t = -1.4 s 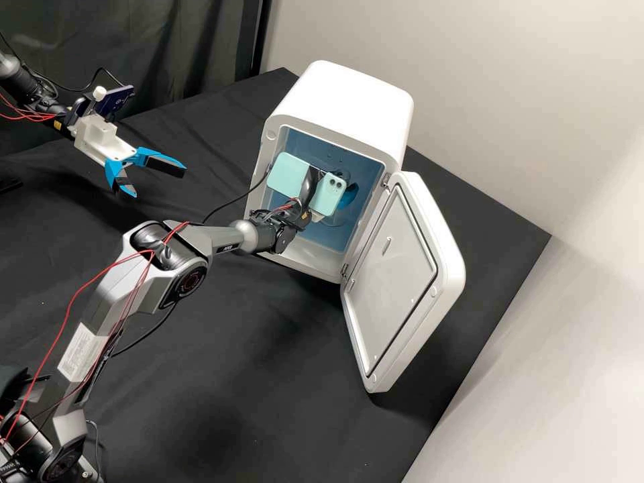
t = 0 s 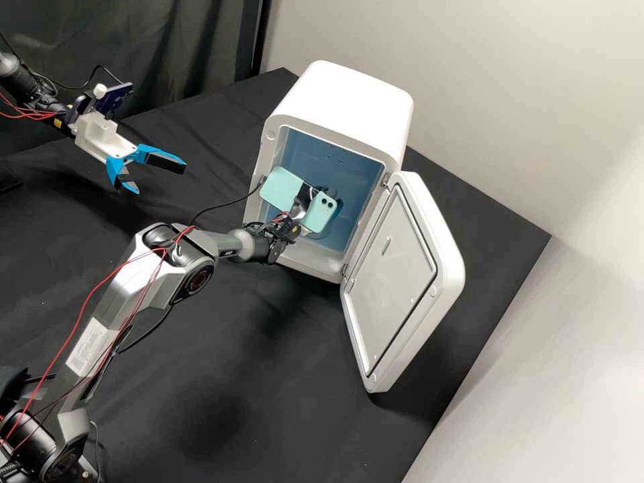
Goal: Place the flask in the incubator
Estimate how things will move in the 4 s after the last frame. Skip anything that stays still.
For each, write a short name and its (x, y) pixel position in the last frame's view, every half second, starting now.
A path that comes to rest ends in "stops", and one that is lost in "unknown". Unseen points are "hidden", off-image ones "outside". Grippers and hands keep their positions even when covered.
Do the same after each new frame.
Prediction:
robot's right gripper: (334, 212) (334, 212) (334, 213) (334, 215) (328, 225) (322, 227) (319, 228) (309, 223) (304, 230)

